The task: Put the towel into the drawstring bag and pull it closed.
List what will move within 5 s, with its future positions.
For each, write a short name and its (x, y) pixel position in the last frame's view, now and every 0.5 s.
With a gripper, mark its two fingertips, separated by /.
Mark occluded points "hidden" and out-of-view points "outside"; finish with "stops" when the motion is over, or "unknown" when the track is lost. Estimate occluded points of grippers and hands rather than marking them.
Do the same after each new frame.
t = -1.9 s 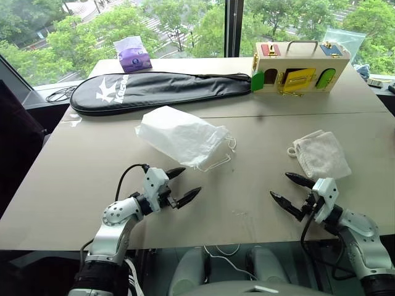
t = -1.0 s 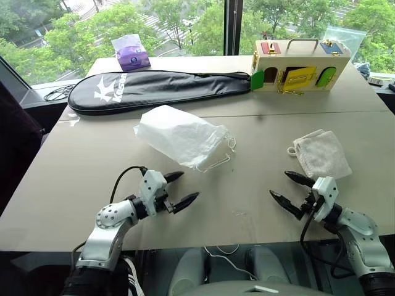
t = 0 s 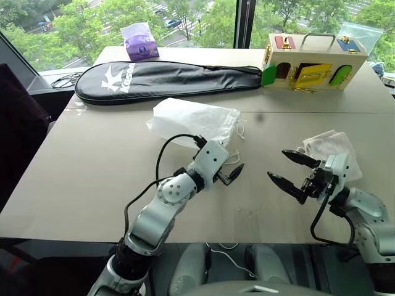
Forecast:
white drawstring bag: (195, 123) (187, 125) (179, 126) (174, 127) (174, 127) (168, 126) (168, 108) (188, 95) (199, 89) stops
beige towel: (331, 157) (331, 157) (331, 157) (331, 157) (331, 157) (331, 157) (328, 155) (328, 155) (328, 155) (320, 156) (321, 155)
left gripper: (222, 146)/(244, 163) (201, 144)/(224, 163) (179, 143)/(203, 162) (165, 145)/(189, 166) (177, 134)/(199, 156) (181, 140)/(187, 146) (174, 108)/(177, 110) (181, 83)/(184, 85) (187, 77)/(189, 79) (188, 83)/(191, 85) (190, 87)/(192, 89)
right gripper: (267, 172)/(282, 150) (268, 171)/(283, 150) (270, 171)/(285, 149) (271, 171)/(286, 150) (271, 171)/(287, 150) (272, 170)/(288, 149) (288, 155)/(310, 138) (323, 147)/(346, 142) (342, 147)/(364, 153) (330, 151)/(347, 151) (328, 145)/(347, 143)

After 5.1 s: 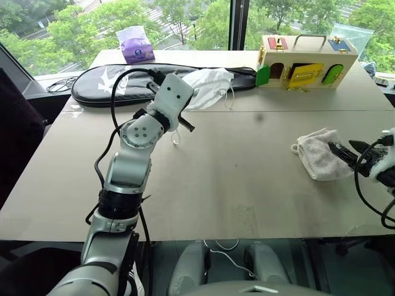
white drawstring bag: (199, 89) (204, 92) (205, 93) (214, 93) (233, 101) (238, 114) (235, 113) (231, 111) (231, 113) (230, 115) (230, 116)
beige towel: (322, 155) (321, 150) (323, 150) (308, 153) (266, 157) (238, 159) (247, 148) (243, 133) (238, 129) (233, 125) (231, 123)
left gripper: (190, 88)/(193, 89) (194, 90)/(197, 92) (194, 91)/(197, 92) (202, 88)/(205, 90) (216, 93)/(219, 96) (224, 113)/(226, 116) (225, 124)/(227, 126) (227, 121)/(229, 124) (231, 108)/(233, 110) (234, 95)/(237, 97) (236, 90)/(239, 92)
right gripper: (328, 142)/(349, 141) (313, 154)/(335, 147) (322, 152)/(330, 153) (308, 159)/(313, 157) (270, 165)/(272, 162) (243, 170)/(245, 167) (246, 154)/(248, 151) (241, 139)/(246, 135) (244, 141)/(253, 136) (247, 142)/(261, 137) (255, 141)/(273, 131)

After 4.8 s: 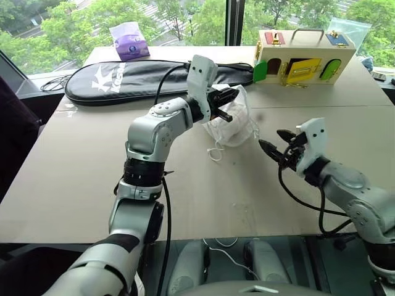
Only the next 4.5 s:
white drawstring bag: (230, 115) (230, 116) (230, 115) (229, 114) (228, 114) (227, 113) (226, 113) (228, 113) (236, 110) (242, 109)
beige towel: (231, 123) (231, 123) (231, 123) (236, 124) (238, 125) (238, 125) (238, 125) (239, 123) (242, 118) (244, 115)
left gripper: (237, 89)/(239, 91) (235, 91)/(238, 92) (235, 92)/(237, 94) (234, 92)/(246, 100) (218, 123)/(232, 138) (207, 141)/(221, 157) (211, 144)/(218, 152) (193, 142)/(195, 144) (147, 132)/(150, 133) (109, 123)/(112, 123)
right gripper: (259, 140)/(276, 131) (250, 144)/(267, 131) (256, 132)/(265, 129) (278, 124)/(283, 123) (286, 121)/(289, 121) (285, 122)/(288, 121) (285, 122)/(288, 121) (299, 122)/(303, 122) (326, 124)/(329, 124) (349, 125)/(352, 125)

